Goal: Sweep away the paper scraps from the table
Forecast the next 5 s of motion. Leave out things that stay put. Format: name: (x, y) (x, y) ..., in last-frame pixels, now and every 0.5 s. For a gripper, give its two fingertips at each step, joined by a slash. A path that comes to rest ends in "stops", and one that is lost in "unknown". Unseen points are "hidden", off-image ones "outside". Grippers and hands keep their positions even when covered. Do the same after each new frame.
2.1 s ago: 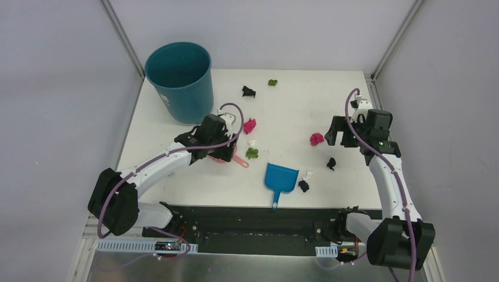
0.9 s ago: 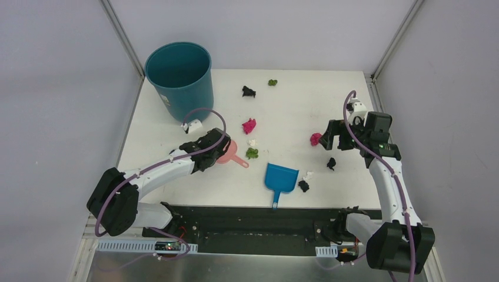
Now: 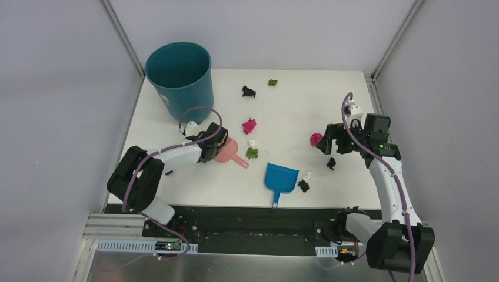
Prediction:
pink hand brush: (225, 150) (224, 144) (224, 143) (233, 147) (240, 150) (241, 149) (249, 158) (252, 170) (251, 181) (254, 180) (258, 169)
robot's left gripper: (210, 152)/(210, 152) (207, 141)/(207, 141) (213, 132)/(213, 132) (218, 137)/(218, 137) (224, 138)/(224, 138) (227, 139)/(227, 139) (219, 136)/(224, 125) (229, 134)/(238, 142) (248, 160)/(251, 167) (254, 167)/(254, 168) (258, 154)/(259, 155)
robot's right gripper: (316, 144)/(334, 142) (309, 145)/(323, 142) (269, 151)/(280, 140) (249, 161)/(260, 147) (250, 170)/(255, 153) (257, 163)/(258, 158) (268, 157)/(269, 157) (274, 179)/(274, 178) (274, 182)/(274, 182) (275, 177)/(275, 176) (276, 167)/(277, 162)

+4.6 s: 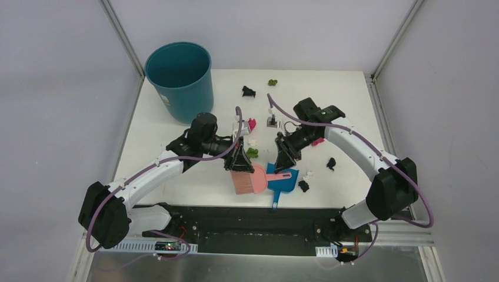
pink hand brush: (254, 179) (259, 166) (259, 164) (259, 164) (268, 159) (314, 127) (319, 122) (320, 122) (323, 121) (326, 120) (328, 135)
small black paper scrap: (303, 185) (303, 185) (303, 185) (303, 185) (303, 185) (303, 185) hidden (306, 187) (309, 189) (312, 190) (313, 191)
robot's left gripper: (255, 168)/(255, 168) (258, 152)/(258, 152) (258, 150)/(258, 150) (259, 150)/(259, 150) (255, 150)/(258, 151) (270, 187)/(283, 196) (276, 195)/(289, 205) (272, 200)/(278, 204) (272, 201)/(275, 203) (266, 190)/(268, 192) (246, 188)/(248, 190)
robot's right gripper: (274, 172)/(275, 168) (277, 168)/(278, 163) (279, 155)/(280, 153) (279, 156)/(279, 154) (286, 151)/(286, 151) (329, 127)/(329, 127) (332, 125)/(332, 125) (331, 125)/(332, 125) (330, 125)/(331, 125) (335, 124)/(335, 124) (341, 135)/(341, 135)

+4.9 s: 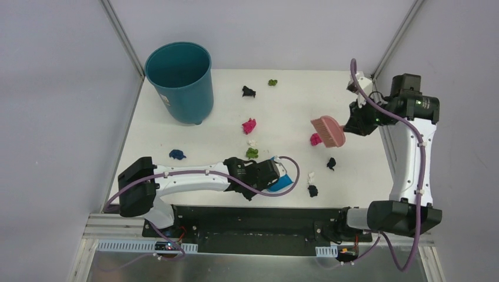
pink hand brush: (330, 131) (318, 166) (313, 162) (322, 140) (352, 145) (331, 155) (319, 155) (327, 135) (320, 134) (307, 143) (298, 154)
blue dustpan: (274, 176) (268, 172) (266, 171) (269, 179) (281, 184) (290, 185) (292, 182) (283, 181) (280, 178) (280, 174) (279, 173)
small black paper scrap: (313, 191) (313, 191) (314, 173) (315, 163) (315, 163) (315, 164) hidden hidden hidden hidden hidden
small black paper scrap: (331, 164) (331, 164) (331, 164) (331, 164) (331, 164) (326, 167) hidden (279, 183) (279, 180) (280, 176) (279, 175)
white paper scrap: (311, 178) hidden hidden (311, 155) (311, 155) hidden hidden hidden hidden hidden hidden
robot's left gripper: (249, 188)/(251, 191) (241, 184)/(243, 186) (240, 184)/(242, 186) (244, 190)/(245, 192) (257, 192)/(258, 195) (266, 194)/(267, 196) (271, 192)/(272, 195) (257, 191)/(258, 193) (245, 183)/(246, 185) (249, 184)/(250, 187) (255, 182)/(256, 185)
robot's right gripper: (344, 128)/(345, 128) (318, 166)/(318, 166) (319, 154)/(320, 153) (326, 130)/(327, 130) (357, 139)/(357, 139) (331, 149)/(332, 149) (312, 155)/(312, 155) (328, 130)/(329, 130) (337, 112)/(338, 111) (307, 131)/(308, 131) (296, 148)/(297, 148)

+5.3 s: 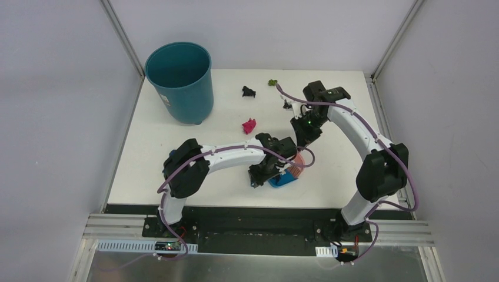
pink hand brush: (296, 161) (303, 155) (310, 148) (312, 143) (311, 143) (310, 143) (310, 144) (309, 144) (308, 144) stops
blue dustpan: (280, 173) (278, 166) (277, 160) (278, 151) (279, 139) (279, 128) (256, 101) (221, 77) (186, 59) (164, 57) (153, 58)
robot's left gripper: (253, 183)/(255, 186) (248, 184)/(250, 187) (248, 180)/(250, 182) (257, 169)/(259, 171) (261, 163)/(262, 165) (254, 149)/(257, 151) (234, 131)/(237, 133) (203, 109)/(206, 111) (179, 91)/(182, 92) (156, 87)/(160, 88) (147, 87)/(150, 88)
robot's right gripper: (299, 149)/(299, 149) (315, 133)/(315, 133) (329, 139)/(330, 139) (326, 141)/(326, 141) (326, 140)/(326, 140) (325, 140)/(325, 140) (324, 140)/(325, 141) (324, 141)/(324, 142) stops

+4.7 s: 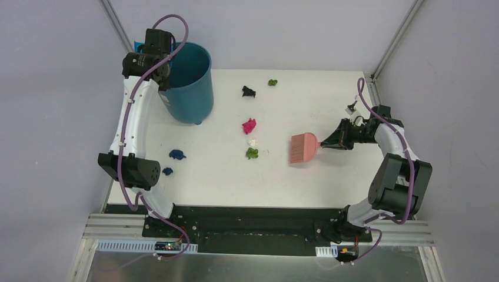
pink hand brush: (306, 147) (306, 147) (306, 148) (305, 148) (305, 148) (304, 149) (306, 148) (308, 127) (277, 95) (259, 83) (262, 91)
blue dustpan: (154, 58) (151, 58) (154, 57) (171, 48) (168, 45) (172, 50) (199, 47) (241, 127) (249, 153) (255, 166) (258, 168)
robot's left gripper: (151, 88)/(155, 88) (144, 87)/(148, 87) (144, 84)/(147, 85) (155, 67)/(156, 69) (157, 66)/(158, 69) (155, 69)/(156, 72) (170, 69)/(172, 71) (220, 147)/(222, 149) (226, 176)/(228, 178) (234, 183)/(235, 185) (235, 185)/(237, 186)
robot's right gripper: (321, 144)/(322, 145) (321, 144)/(321, 145) (321, 145)/(321, 145) (321, 145)/(321, 145) (321, 145)/(321, 145) (321, 145)/(321, 145) (321, 145)/(321, 145) (322, 128)/(323, 128) (289, 89)/(290, 89) (271, 76)/(271, 77) (274, 93)/(274, 94)

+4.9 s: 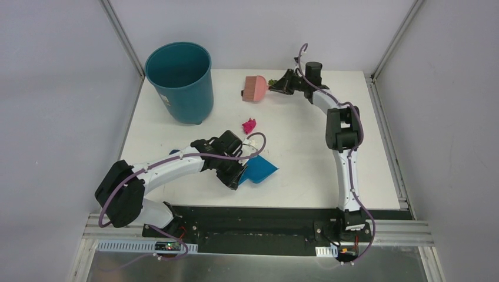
pink hand brush: (257, 88) (287, 107) (306, 89) hidden hidden hidden (264, 90) (257, 109) (264, 109) (257, 125) (267, 149)
blue dustpan: (257, 169) (259, 161) (249, 149) (234, 141) (225, 136) (222, 133) (220, 131) (219, 131) (220, 132) (221, 132) (232, 140)
pink paper scrap: (249, 125) (249, 125) (249, 125) (249, 125) (249, 125) (249, 125) (249, 125) (247, 126) (261, 120) (268, 118) (268, 118)
large black paper scrap: (248, 93) (277, 115) (277, 115) (278, 115) (277, 120) (275, 130) (276, 135) stops
small green paper scrap: (272, 82) (272, 82) (272, 82) hidden hidden (290, 136) (291, 139) (292, 140) (292, 140) (292, 140) hidden
large green paper scrap: hidden hidden (252, 153) (252, 153) (252, 153) (252, 153) (252, 153) (252, 153) (252, 153) (252, 153) (268, 164)
robot's left gripper: (235, 185)/(236, 187) (235, 180)/(237, 182) (230, 172)/(232, 174) (214, 163)/(216, 164) (210, 160)/(212, 161) (208, 158)/(210, 159) (206, 158)/(209, 158) (205, 157)/(208, 158) (206, 158)/(208, 159) (206, 158)/(208, 159) (214, 161)/(216, 162)
robot's right gripper: (271, 87)/(271, 88) (304, 106)/(304, 107) (325, 93)/(325, 93) (299, 79)/(299, 78) (280, 80)/(280, 79) (297, 113)/(297, 112) (291, 82)/(291, 81) (263, 112)/(263, 112) (279, 105)/(279, 105) (267, 117)/(268, 117) (273, 144)/(273, 144)

